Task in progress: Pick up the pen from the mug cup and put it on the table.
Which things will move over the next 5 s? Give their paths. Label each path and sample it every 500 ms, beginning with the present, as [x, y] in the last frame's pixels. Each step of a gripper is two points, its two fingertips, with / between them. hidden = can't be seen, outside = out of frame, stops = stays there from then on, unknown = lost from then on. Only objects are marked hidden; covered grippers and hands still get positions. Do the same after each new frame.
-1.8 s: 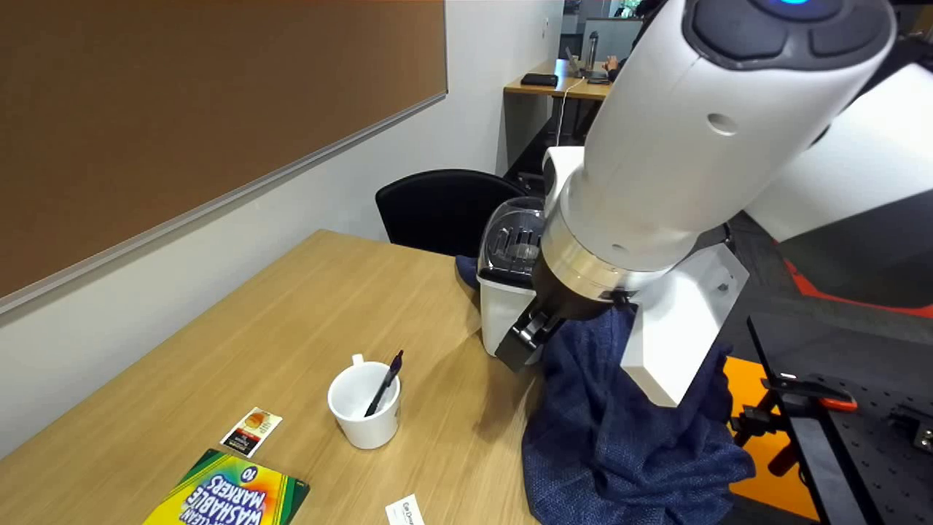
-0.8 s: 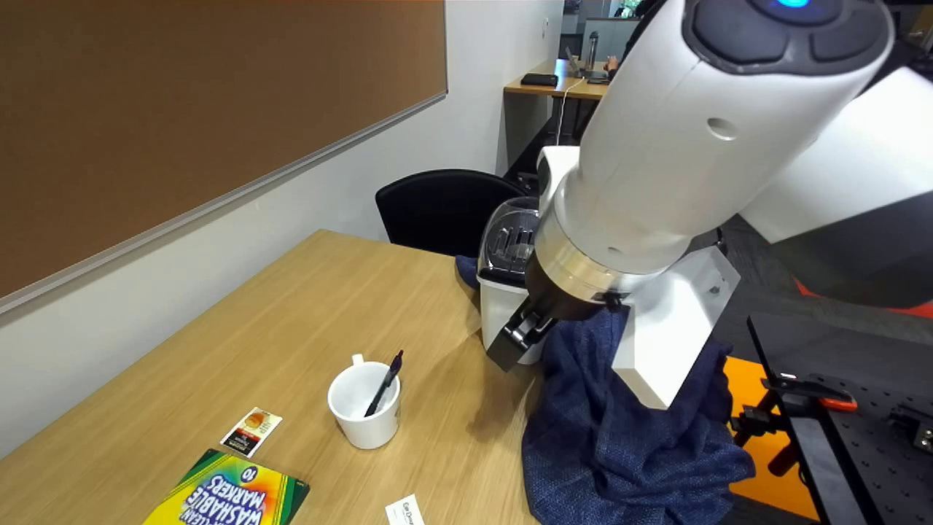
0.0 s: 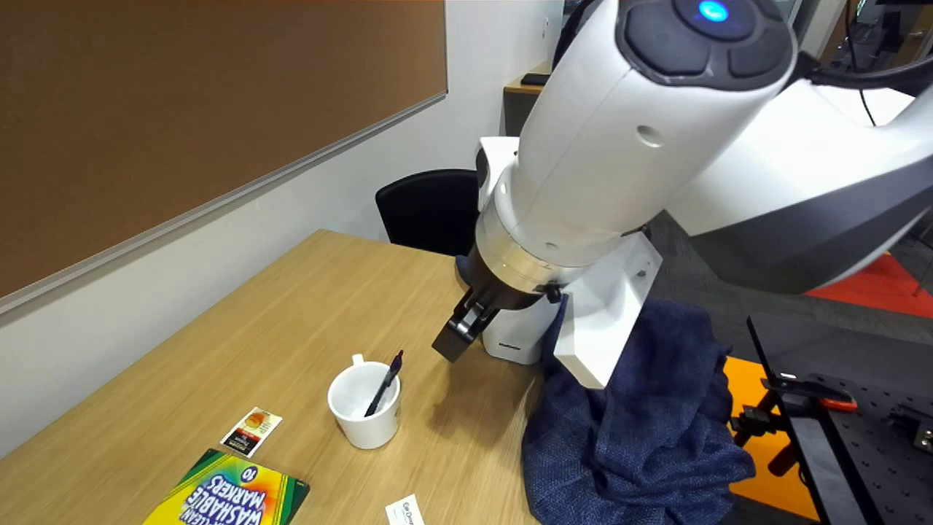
gripper: [489, 288]/[449, 344] [472, 279]/[445, 339] [452, 285]/[442, 353] [453, 288]/[462, 353] [430, 295]/[452, 357] [407, 320]/[430, 379] [399, 326]/[417, 382] [398, 325]/[416, 382] [398, 321]/[421, 373] [396, 328]/[423, 373] [400, 350]/[415, 373]

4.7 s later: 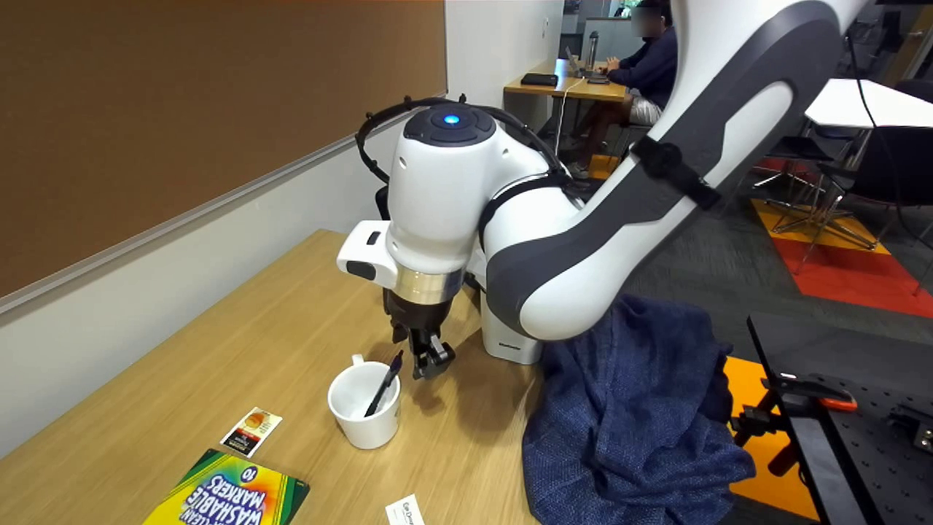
dark blue pen: [380, 389] [380, 389] [379, 389] [375, 383] [370, 373] [381, 328] [396, 309] [406, 337] [409, 408] [426, 455] [460, 487]
gripper: [398, 340]/[419, 373] [402, 354]/[414, 374] [402, 357]/[410, 370] [403, 359]/[405, 362] [396, 343]/[398, 347] [409, 301]/[411, 304] [428, 278]/[431, 282] [442, 304]/[445, 308] [450, 368]/[454, 372] [469, 408]/[472, 413] [496, 443]/[500, 448]

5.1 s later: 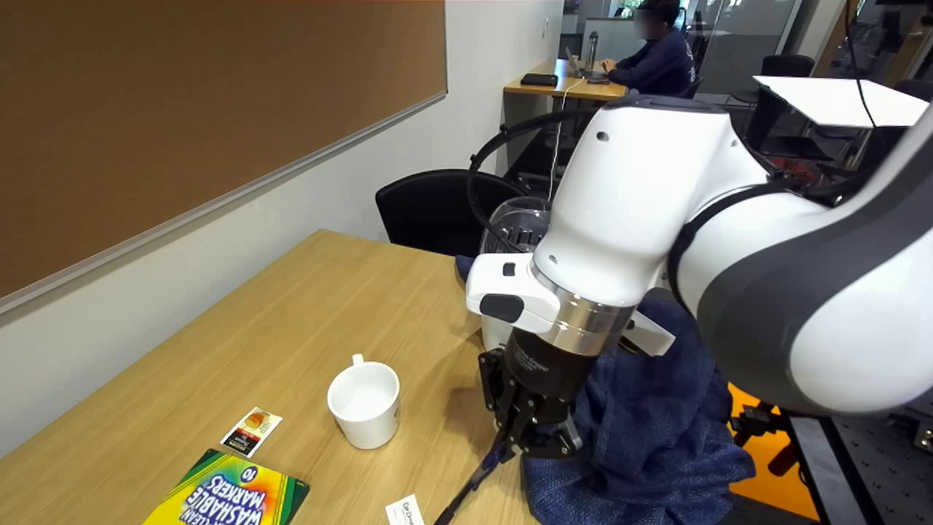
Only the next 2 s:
gripper: [499, 447]/[502, 452] [494, 445]/[507, 461] [468, 407]/[511, 454] [445, 351]/[497, 413] [456, 264]/[502, 330]

